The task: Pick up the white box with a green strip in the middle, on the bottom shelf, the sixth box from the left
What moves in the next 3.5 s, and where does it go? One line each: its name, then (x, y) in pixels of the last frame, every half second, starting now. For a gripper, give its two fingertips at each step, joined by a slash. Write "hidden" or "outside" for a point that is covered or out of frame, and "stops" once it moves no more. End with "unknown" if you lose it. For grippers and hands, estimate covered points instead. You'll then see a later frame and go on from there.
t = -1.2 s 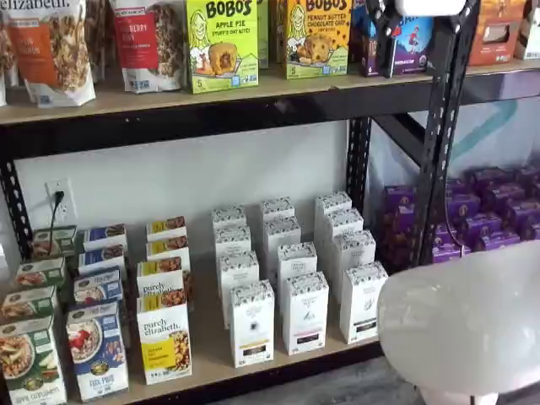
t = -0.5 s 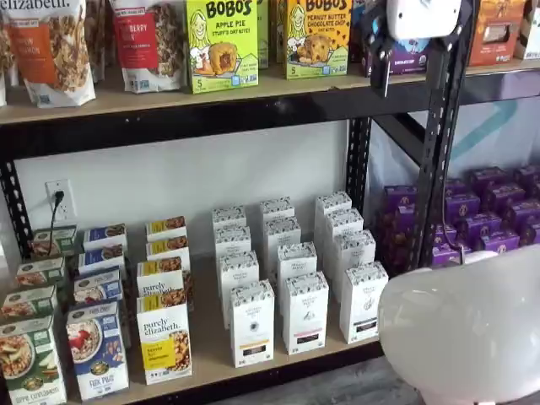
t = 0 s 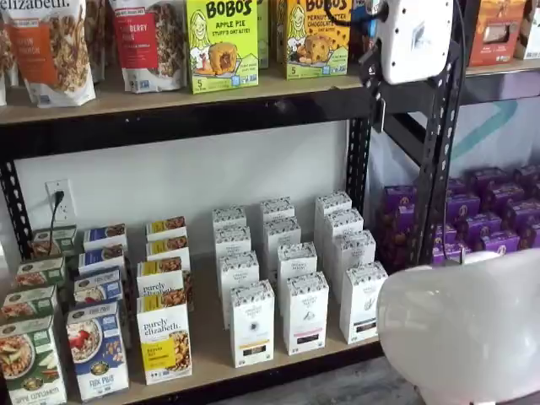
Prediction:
white robot gripper with black fingers: (381, 132)/(429, 124) (377, 157)/(424, 149) (372, 187)/(415, 180) (368, 216)/(408, 208) (362, 241)/(400, 233) (356, 258)/(393, 251) (350, 276)/(386, 268) (346, 286)/(381, 278)

